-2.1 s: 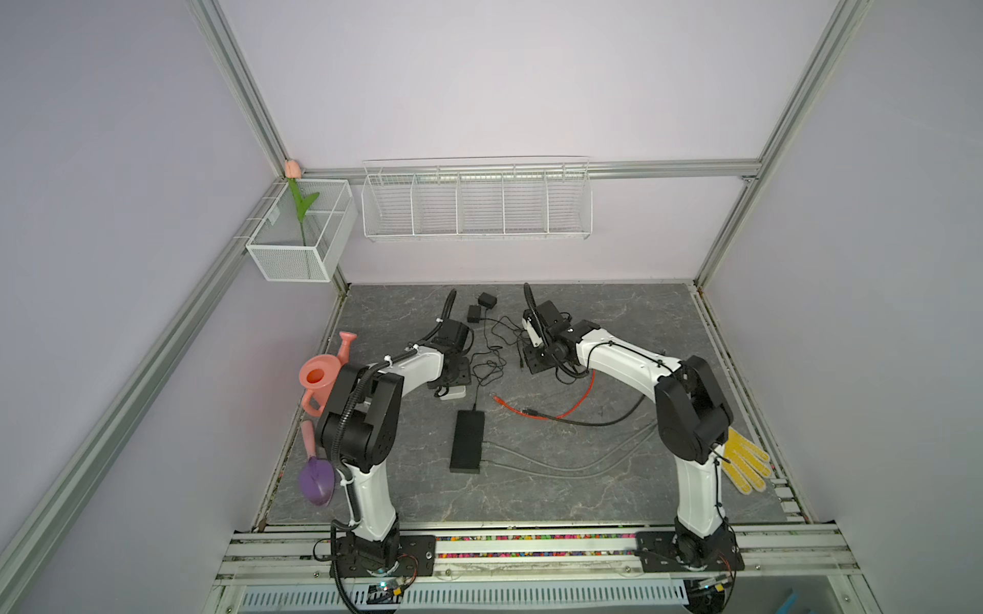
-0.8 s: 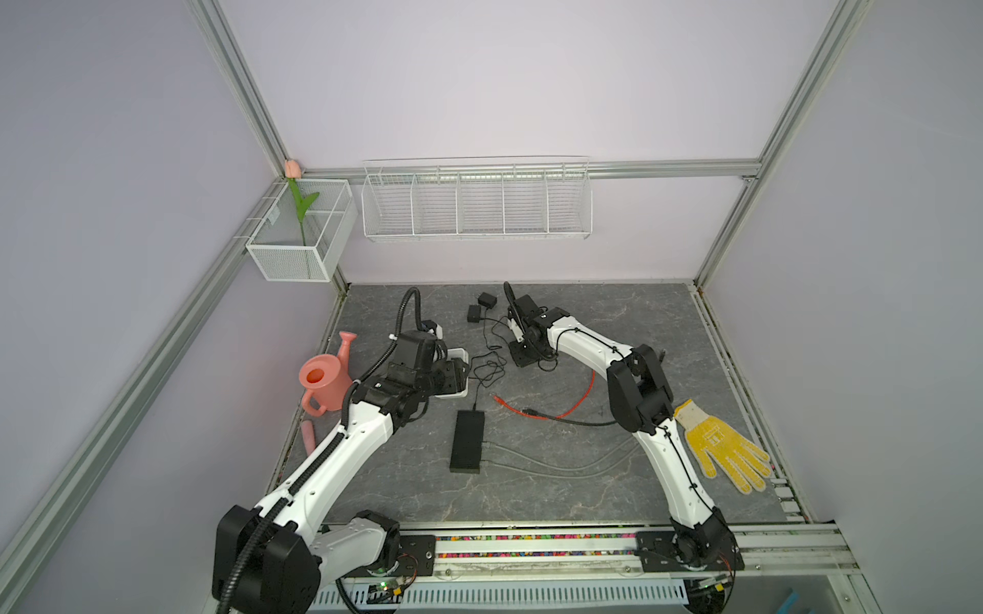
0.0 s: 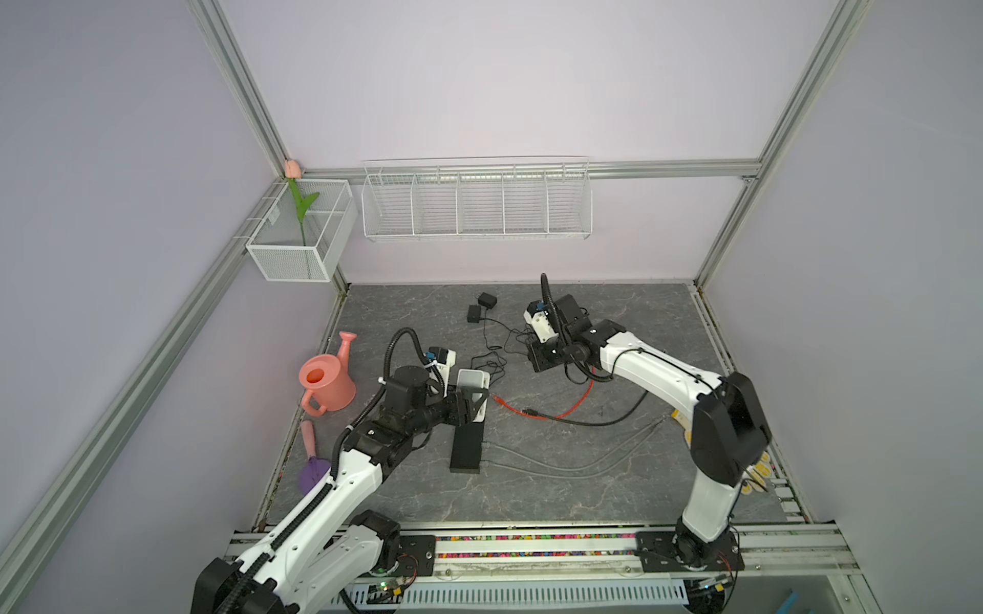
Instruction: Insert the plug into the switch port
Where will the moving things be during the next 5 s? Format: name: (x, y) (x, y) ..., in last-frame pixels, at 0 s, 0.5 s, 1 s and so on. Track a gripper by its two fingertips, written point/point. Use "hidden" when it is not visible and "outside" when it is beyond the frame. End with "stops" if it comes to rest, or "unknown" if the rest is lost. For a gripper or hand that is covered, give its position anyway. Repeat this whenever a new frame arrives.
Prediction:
white network switch: (472, 394) (495, 411) (507, 420) (515, 427) (525, 443) (521, 441) (520, 440) (519, 440) (516, 440) (511, 442) (507, 442)
black power cord with plug and adapter: (507, 330) (507, 332) (506, 335) (502, 345) (499, 351) stops
left gripper: (485, 394)/(482, 405) (508, 418)/(493, 413) (521, 432)/(500, 422) (528, 440)/(506, 427) (540, 461)/(514, 442) (537, 459)/(511, 438) (537, 457)/(511, 436) (537, 457)/(510, 435) (535, 456)/(506, 434) stops
right gripper: (530, 361)/(534, 365) (531, 359)/(534, 364) (535, 357)/(537, 361) (531, 382)/(531, 386) (532, 393)/(532, 398) (532, 402)/(532, 406) (530, 405)/(530, 410) (527, 404)/(527, 409) (523, 405)/(523, 409) (520, 406)/(520, 411) (515, 407)/(515, 411)

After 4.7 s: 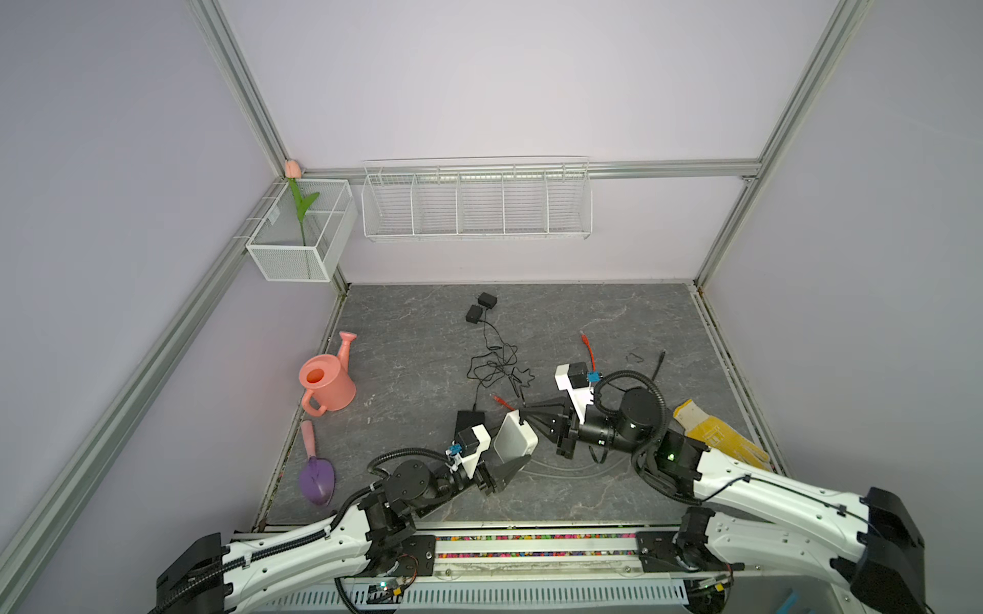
white network switch: (510, 442) (505, 442) (502, 441) (500, 438) (498, 435) (496, 432) (492, 429) (490, 428) (501, 453) (525, 505) (548, 519)
left gripper: (530, 456)/(501, 434) (525, 456)/(498, 433) (522, 453)/(495, 430) (519, 450)/(492, 427) (518, 447)/(489, 424) (515, 445)/(486, 422) (512, 442)/(483, 418) (510, 441)/(480, 413) (506, 436)/(474, 406) (496, 427)/(464, 399) (501, 428)/(471, 400)
right gripper: (519, 407)/(519, 411) (513, 407)/(513, 411) (510, 404)/(510, 408) (507, 401)/(507, 406) (504, 399)/(504, 404) (502, 397)/(502, 402) (502, 396)/(502, 400) (503, 394)/(503, 399) (502, 411)/(505, 417) (500, 446)/(506, 454) (520, 447)/(531, 461)

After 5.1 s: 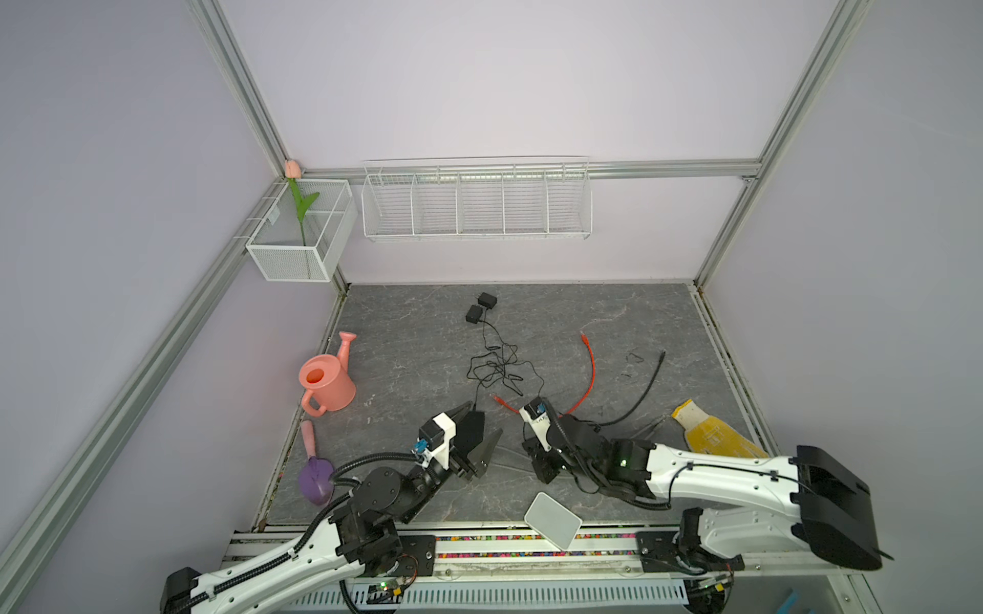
white network switch: (553, 520) (553, 520) (553, 520) hidden (534, 434) (509, 415) (499, 413) (495, 416) (493, 416) (491, 407) (488, 396)
left gripper: (502, 428)/(473, 401) (500, 435)/(481, 412) (482, 436)/(478, 414) (482, 433)/(480, 413) (485, 434)/(488, 414) (492, 437)/(499, 419) (495, 431)/(500, 416) (495, 426)/(498, 413) (493, 424)/(495, 412) (492, 407)/(491, 404) (490, 387)/(487, 394)
right gripper: (525, 445)/(538, 461) (535, 461)/(551, 481) (534, 515)/(558, 538) (538, 533)/(565, 554) (533, 460)/(554, 477) (511, 426)/(526, 439) (503, 426)/(516, 438) (500, 429)/(515, 442) (499, 432)/(515, 445) (519, 426)/(531, 440) (543, 418)/(552, 434)

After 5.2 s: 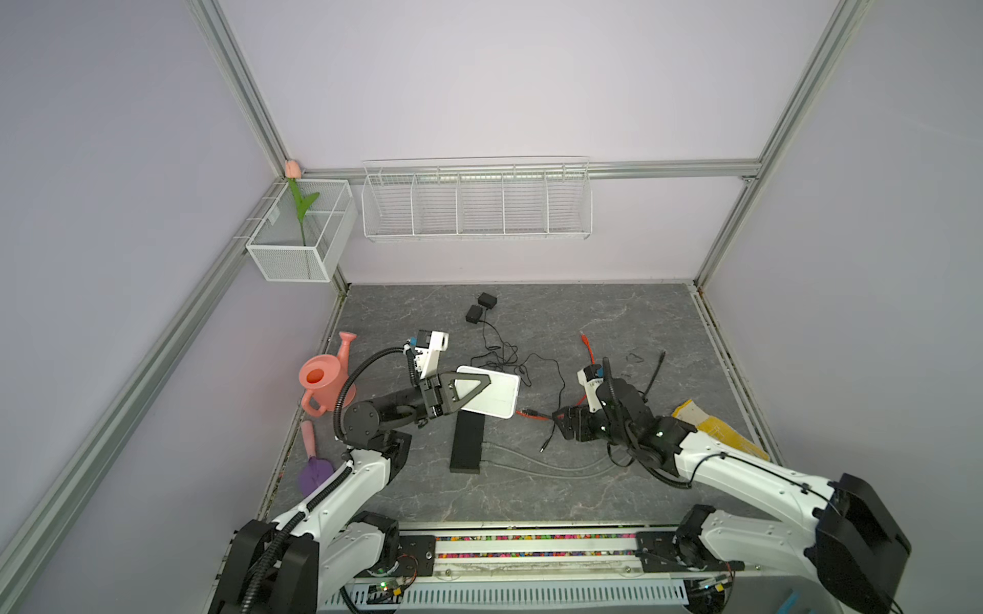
white network switch: (487, 391) (483, 402) (480, 409) (478, 412) (476, 414) (476, 418) (475, 423) (475, 424) (475, 401) (487, 399) (491, 394)
left gripper: (490, 379)/(485, 390) (485, 389)/(480, 400) (481, 396)/(477, 407) (480, 400)/(475, 411) (479, 402)/(475, 413) (479, 407)/(475, 418) (479, 412)/(475, 423) (479, 413)/(475, 424) (477, 388)/(474, 399) (487, 385)/(483, 396) (491, 379)/(486, 390)
right gripper: (553, 414)/(561, 431) (549, 420)/(556, 435) (537, 435)/(547, 451) (537, 437)/(547, 452) (540, 435)/(547, 450) (535, 437)/(544, 450) (528, 435)/(536, 446) (530, 433)/(536, 439) (574, 398)/(576, 404) (588, 374)/(586, 380) (582, 383)/(580, 389)

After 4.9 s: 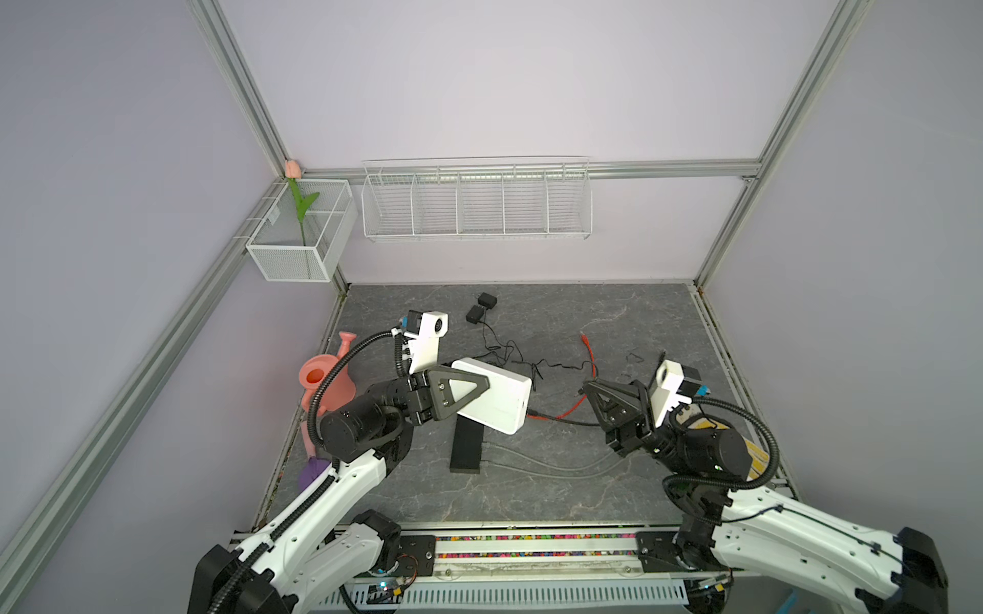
white network switch: (490, 396) (497, 388) (496, 384) (491, 381) (488, 379) (486, 377) (482, 377) stops
left gripper: (490, 381)/(485, 391) (495, 374)/(491, 385) (495, 369)/(491, 380) (491, 366)/(487, 378) (488, 363)/(485, 375) (486, 361)/(483, 374) (481, 362)/(479, 374) stops
right gripper: (584, 382)/(582, 388) (575, 387)/(573, 393) (563, 383)/(561, 388) (548, 373)/(547, 378) (537, 366)/(536, 371) (532, 364)/(530, 368) (527, 361)/(525, 366) (523, 358)/(522, 364) stops

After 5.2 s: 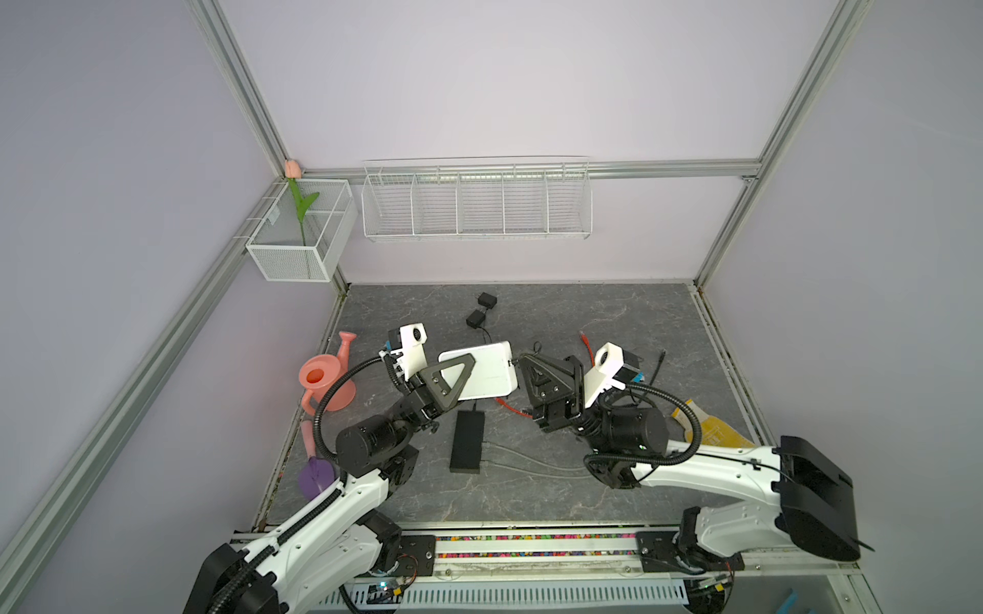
white network switch: (478, 371) (477, 369) (474, 365) (471, 361) (468, 360) (466, 359) (466, 358) (466, 358) (464, 358) stops
left gripper: (475, 356)/(473, 368) (474, 355)/(472, 367) (471, 351)/(470, 363) (468, 346)/(468, 359) (465, 345)/(466, 358) (463, 344)/(465, 357) (463, 343)/(465, 355) (464, 342)/(464, 355) (462, 343)/(462, 356) stops
right gripper: (521, 353)/(519, 359) (520, 352)/(518, 357) (518, 346)/(515, 351) (515, 340)/(512, 345) (514, 339)/(511, 345) (512, 338)/(509, 344) (512, 337)/(508, 343) (514, 337)/(507, 342) (513, 337)/(505, 342) stops

